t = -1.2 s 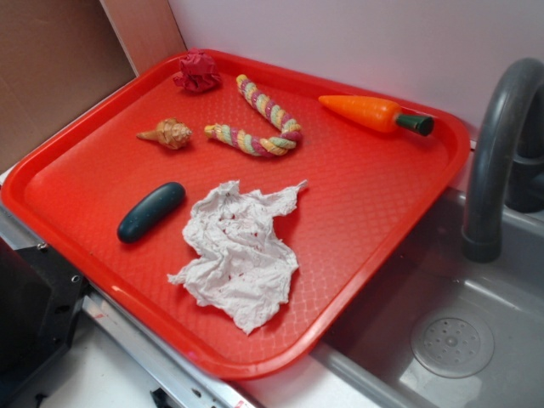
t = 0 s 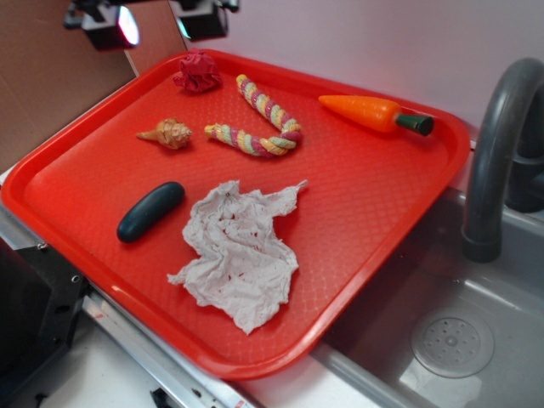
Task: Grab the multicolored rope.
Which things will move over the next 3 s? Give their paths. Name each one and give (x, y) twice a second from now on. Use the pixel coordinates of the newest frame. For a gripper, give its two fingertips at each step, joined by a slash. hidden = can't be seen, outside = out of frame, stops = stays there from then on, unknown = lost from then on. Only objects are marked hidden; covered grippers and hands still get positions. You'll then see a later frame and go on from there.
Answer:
multicolored rope: (262, 125) (262, 125) (262, 123) (258, 129) (228, 127) (192, 122) (171, 119)
tan seashell: (168, 134) (168, 134) (168, 134) (168, 134) (163, 137) (156, 139) (151, 141)
dark green toy cucumber: (150, 212) (150, 212) (150, 212) (150, 212) (146, 215) (142, 220) (139, 223)
robot's right gripper: (130, 40)/(201, 29) (195, 76)/(256, 67) (216, 92)/(271, 87) (230, 104)/(281, 100) (235, 108)/(261, 106) (204, 95)/(226, 101) (170, 20)/(189, 30)

